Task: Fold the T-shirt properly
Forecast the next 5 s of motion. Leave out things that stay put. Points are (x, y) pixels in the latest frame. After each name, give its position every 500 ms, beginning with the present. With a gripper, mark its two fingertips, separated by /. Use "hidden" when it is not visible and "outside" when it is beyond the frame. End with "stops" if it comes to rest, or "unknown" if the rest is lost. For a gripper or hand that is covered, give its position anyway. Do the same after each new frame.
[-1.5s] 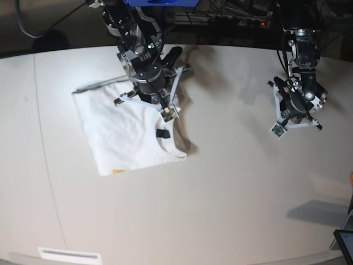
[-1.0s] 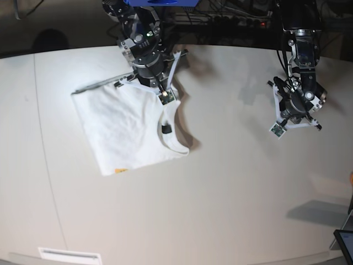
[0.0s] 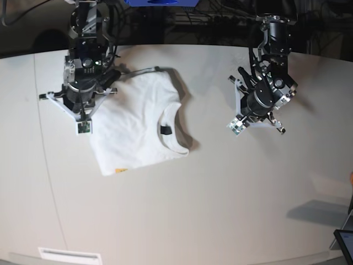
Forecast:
white T-shirt: (132, 120) (132, 120) (132, 120) (132, 120) (127, 117) (127, 117) (128, 117) (128, 118) (126, 120) stops
robot's left gripper: (246, 114)/(245, 114) (256, 113)/(256, 113) (268, 114)/(268, 114) (268, 114)/(268, 114) (248, 118)/(248, 118) (225, 122)/(225, 122) (202, 120)/(202, 120) (190, 134)/(190, 134) (154, 145)/(154, 144) (136, 153)/(136, 153) (131, 185)/(131, 185)
robot's right gripper: (75, 112)/(74, 112) (91, 98)/(91, 98) (77, 113)/(77, 113) (106, 100)/(106, 100) (94, 120)/(94, 120) (52, 115)/(52, 115) (64, 93)/(64, 93) (80, 86)/(80, 86) (96, 85)/(96, 85) (125, 90)/(125, 90) (140, 90)/(140, 90)

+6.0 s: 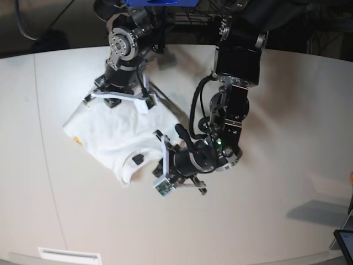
white T-shirt: (125, 122) (125, 122) (125, 122) (125, 122) (125, 122) (125, 122) (120, 129) (113, 133) (110, 134) stops
robot's left gripper: (158, 169)/(158, 169) (149, 132)/(149, 132) (174, 95)/(174, 95) (173, 94)/(173, 94) (173, 93)/(173, 93) (173, 102)/(173, 102) (162, 122)/(162, 122) (156, 137)/(156, 137) (148, 142)/(148, 142) (171, 149)/(171, 149) (157, 135)/(157, 135)
robot's right gripper: (109, 105)/(109, 105) (84, 85)/(84, 85) (60, 93)/(59, 93) (63, 106)/(62, 106) (58, 135)/(58, 135) (61, 134)/(60, 134) (61, 125)/(61, 125) (57, 113)/(57, 113) (73, 104)/(72, 104) (61, 106)/(61, 106) (70, 128)/(70, 128)

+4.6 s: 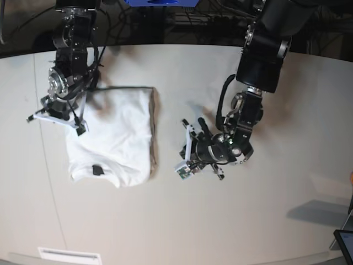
white T-shirt: (109, 135) (109, 135) (111, 134) (114, 131) stops
robot's left gripper: (181, 149)/(181, 149) (147, 120)/(147, 120) (148, 89)/(148, 89) (151, 83)/(151, 83) (150, 107)/(150, 107) (162, 97)/(162, 97) (162, 136)/(162, 136) (149, 136)/(149, 135) (159, 158)/(159, 158) (185, 123)/(185, 123) (177, 59)/(177, 59)
robot's right gripper: (54, 116)/(54, 116) (70, 125)/(69, 125) (90, 101)/(90, 101) (89, 102)/(89, 102) (85, 121)/(85, 121) (90, 109)/(89, 109) (88, 147)/(88, 147) (100, 139)/(100, 139) (87, 161)/(87, 161) (42, 125)/(42, 125) (38, 69)/(38, 69)

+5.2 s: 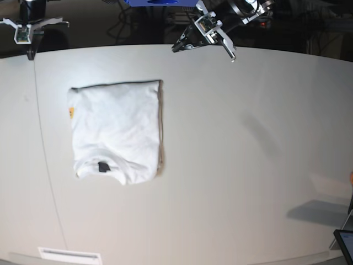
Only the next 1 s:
robot's left gripper: (176, 48)/(176, 48) (188, 9)/(188, 9) outside
robot's right gripper: (30, 58)/(30, 58) (53, 7)/(53, 7) outside

